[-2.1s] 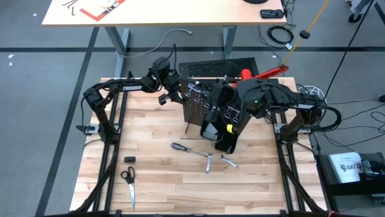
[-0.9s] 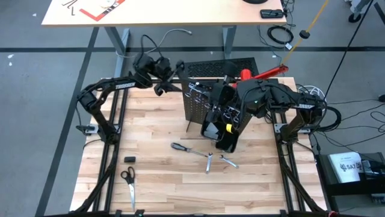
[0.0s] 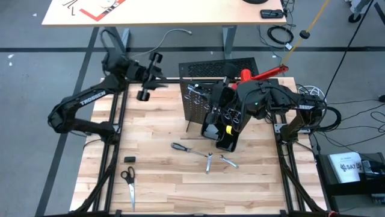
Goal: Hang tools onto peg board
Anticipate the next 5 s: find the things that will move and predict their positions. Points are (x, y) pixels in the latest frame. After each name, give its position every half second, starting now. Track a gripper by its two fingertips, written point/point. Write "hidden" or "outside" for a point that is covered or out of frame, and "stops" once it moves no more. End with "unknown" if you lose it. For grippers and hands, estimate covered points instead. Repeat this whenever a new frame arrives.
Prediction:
black-handled pliers: (203, 92) (203, 92) (203, 93) (203, 94) (203, 93) (206, 90) (209, 87) (210, 85) (211, 84) (211, 84) (206, 84)
robot's left gripper: (168, 83)/(166, 88) (176, 94)/(176, 95) (183, 93)/(183, 101) (190, 95)/(189, 103) (190, 98)/(190, 99) stops
robot's right gripper: (196, 88)/(196, 87) (196, 88)/(196, 87) (195, 89)/(196, 88) (195, 89)/(195, 88) (195, 89)/(195, 89) (193, 89)/(195, 84) (196, 81)/(197, 80) (202, 72)/(202, 72) (205, 67)/(205, 66) (201, 67)/(201, 67) (200, 82)/(207, 75)

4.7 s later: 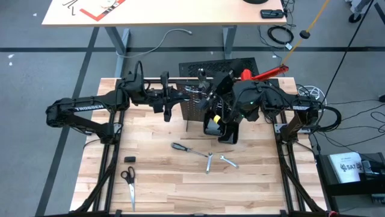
black-handled pliers: (211, 84) (203, 83) (202, 82) (200, 82) (202, 78) (203, 73) (213, 59) (216, 91) hidden hidden hidden
robot's right gripper: (200, 72)/(203, 69) (197, 81)/(204, 73) (188, 77)/(194, 71) (189, 74)/(192, 71) (189, 70)/(193, 67) (192, 61)/(196, 58) (193, 53)/(197, 50) (204, 67)/(205, 66) (216, 140)/(217, 139) (204, 162)/(204, 161) (188, 174)/(188, 172)

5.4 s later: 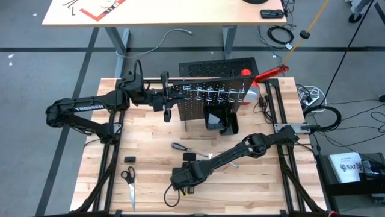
robot's right gripper: (183, 175)/(184, 169) (184, 166)/(184, 159) (200, 144)/(202, 136) (219, 122)/(222, 115) (217, 105)/(219, 98) (215, 98)/(217, 91) (215, 90)/(216, 89) (215, 91)/(215, 91) (216, 100)/(218, 92) (226, 113)/(230, 103) (211, 129)/(213, 118)

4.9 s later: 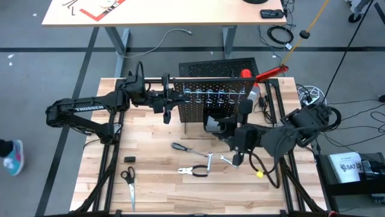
robot's left gripper: (190, 100)/(190, 100) (190, 100)/(190, 100) (190, 100)/(190, 100) (190, 100)/(190, 101) (190, 100)/(190, 101) (190, 100)/(190, 101) (190, 100)/(190, 101) (178, 91)/(178, 102) (179, 75)/(182, 84) (193, 82)/(192, 93) (192, 94)/(192, 96)
robot's right gripper: (213, 131)/(215, 119) (192, 126)/(192, 113) (225, 98)/(227, 89) (232, 107)/(234, 99) (227, 101)/(229, 96) (228, 98)/(228, 98) (229, 97)/(229, 97) (231, 97)/(231, 97) (231, 98)/(231, 98) (230, 99)/(230, 99) (229, 102)/(229, 102)

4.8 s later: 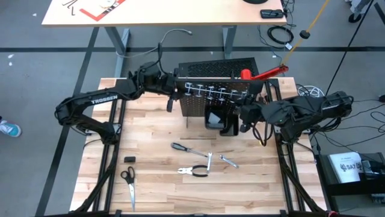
black pegboard with bins: (213, 101) (212, 104) (212, 108) stops
robot's left gripper: (193, 91)/(193, 93) (192, 99)/(192, 101) (191, 105)/(190, 106) stops
robot's right gripper: (230, 100)/(230, 100) (229, 103)/(229, 103) (228, 101)/(228, 101) (227, 104)/(227, 104) (227, 104)/(227, 104) (226, 104)/(226, 104) (227, 103)/(227, 103) (228, 103)/(228, 103) (224, 104)/(224, 104) (225, 108)/(225, 105) (225, 115)/(225, 103)

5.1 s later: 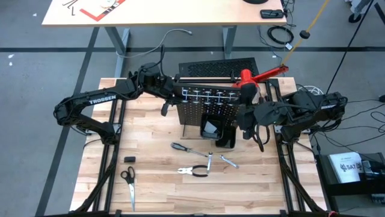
robot's left gripper: (191, 105)/(190, 107) (191, 105)/(190, 107) (191, 105)/(190, 107) (191, 105)/(190, 107) (193, 101)/(190, 108) (182, 95)/(179, 107) (167, 93)/(167, 100) (176, 100)/(176, 101) (176, 97)/(176, 108) (181, 97)/(181, 108) (185, 97)/(185, 108)
robot's right gripper: (225, 115)/(225, 102) (226, 112)/(226, 101) (227, 118)/(226, 107) (229, 119)/(228, 108) (229, 115)/(230, 104) (229, 116)/(230, 105) (230, 138)/(228, 125) (218, 147)/(216, 136) (208, 136)/(211, 125) (207, 132)/(212, 124) (208, 128)/(214, 120)

